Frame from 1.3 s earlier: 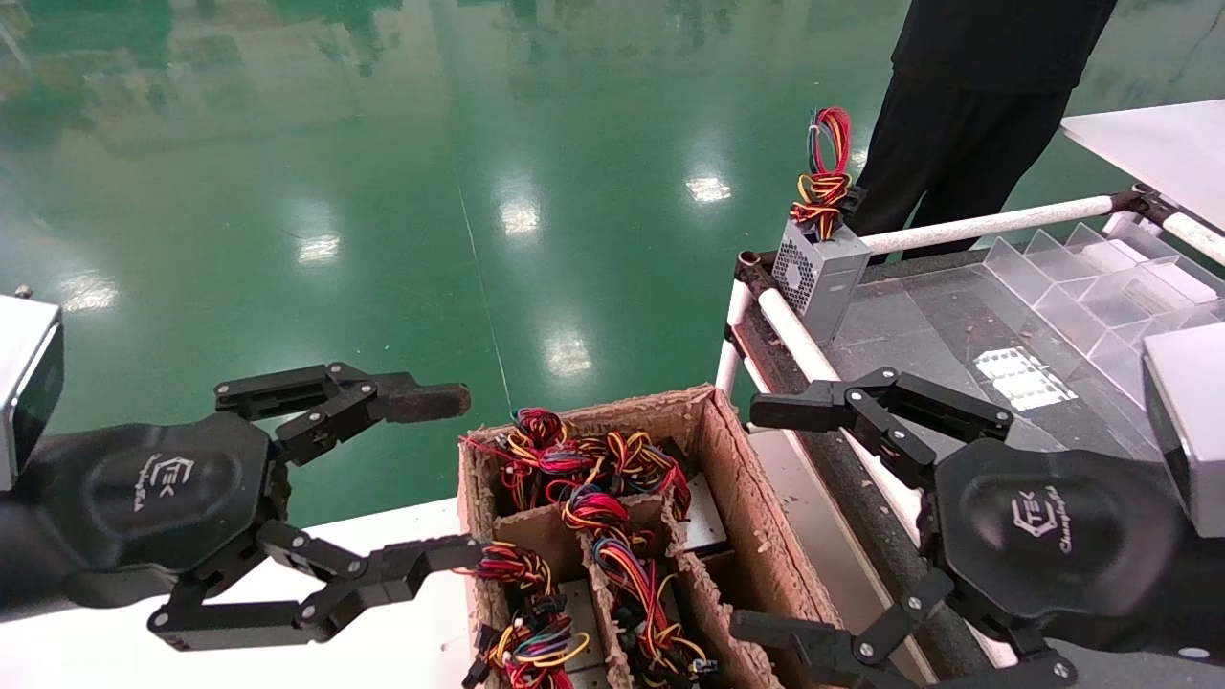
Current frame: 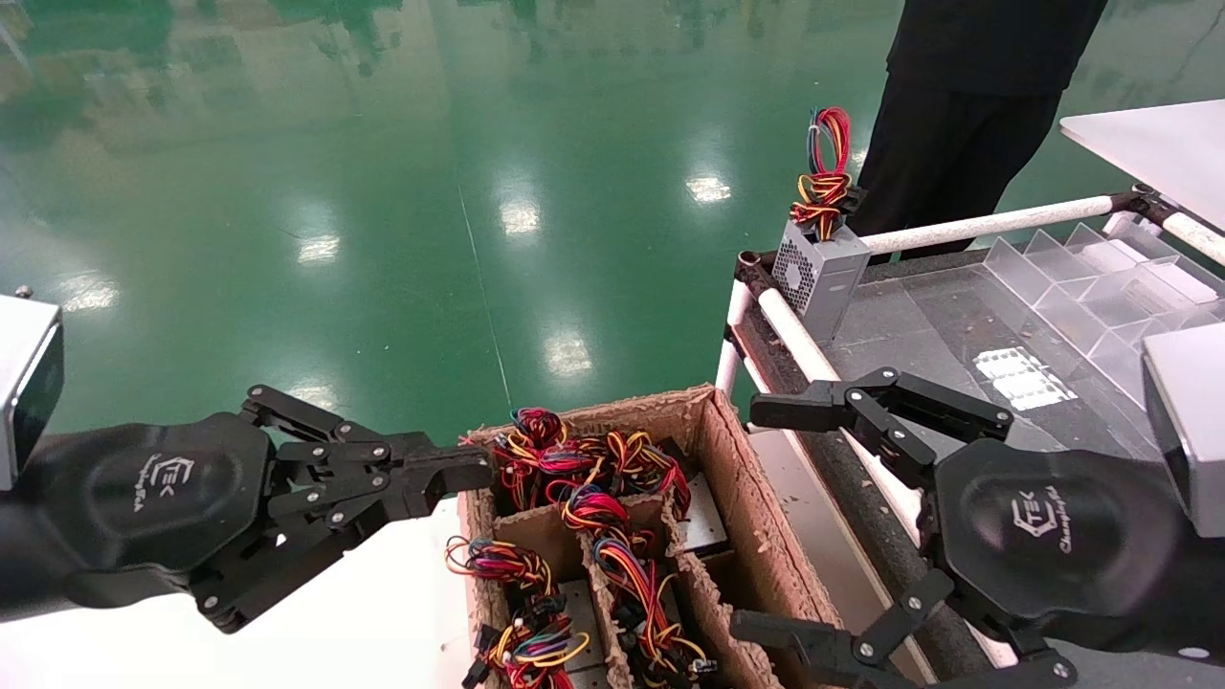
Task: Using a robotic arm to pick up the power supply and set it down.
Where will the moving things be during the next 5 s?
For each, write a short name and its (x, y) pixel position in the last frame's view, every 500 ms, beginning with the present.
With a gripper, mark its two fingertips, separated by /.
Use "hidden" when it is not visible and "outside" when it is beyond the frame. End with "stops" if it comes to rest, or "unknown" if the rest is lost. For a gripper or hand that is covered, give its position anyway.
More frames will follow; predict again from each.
gray power supply with colored cables: (681, 509) (681, 509) (681, 509) (681, 509) (681, 509) (681, 509) (690, 480) (698, 452) (723, 417) (818, 356) (913, 295)
robot's left gripper: (494, 468)/(493, 457) (493, 482)/(491, 444) (483, 523)/(479, 411) (465, 559)/(462, 387) (457, 571)/(454, 380) stops
robot's right gripper: (738, 620)/(750, 451) (733, 565)/(753, 423) (696, 460)/(729, 374) (658, 486)/(686, 413) (644, 507)/(667, 437) (632, 498)/(651, 446) (631, 481)/(640, 458) (651, 428)/(658, 412) (713, 256)/(722, 240) (822, 131)/(832, 114) (931, 141)/(943, 128)

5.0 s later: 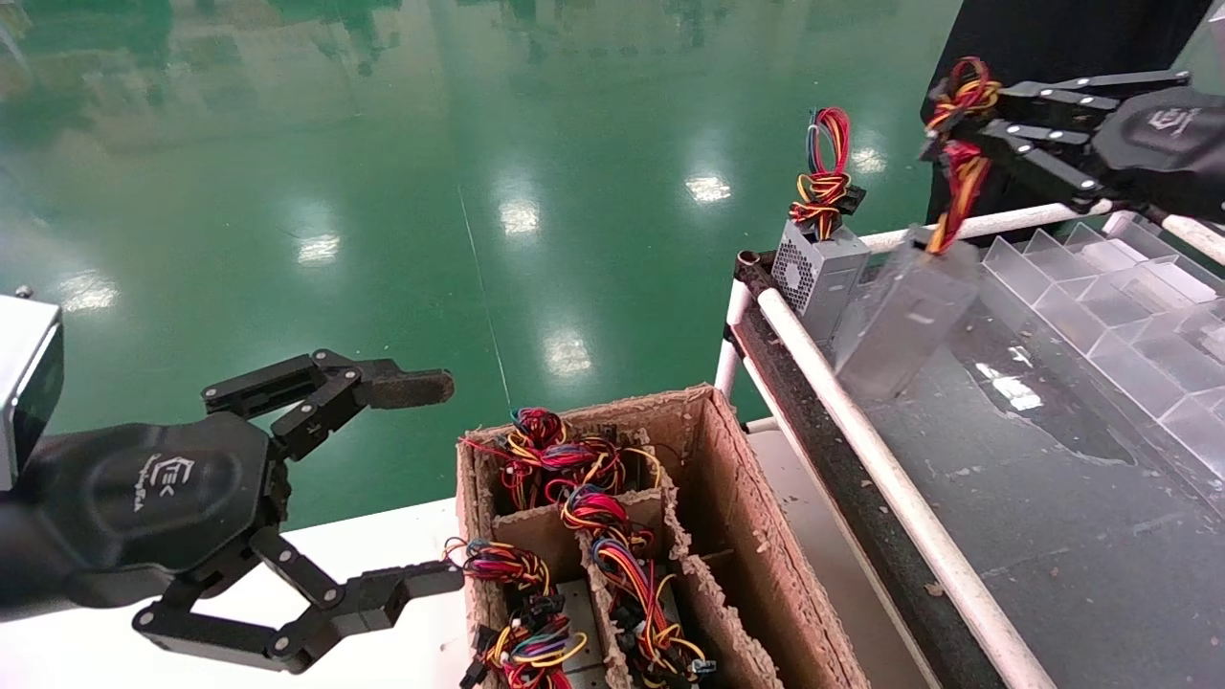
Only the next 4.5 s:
gray power supply with colored cables: (913, 295) (946, 274) (924, 274) (904, 270) (889, 259) (879, 251) stops
robot's right gripper: (931, 141)/(943, 128) (973, 146)/(986, 136) (956, 146)/(970, 136) (917, 148)/(930, 137) (880, 146)/(892, 135) (860, 149)/(873, 139) (866, 161)/(880, 150) (875, 142)/(903, 123) (868, 106)/(922, 78) (838, 132)/(900, 90)

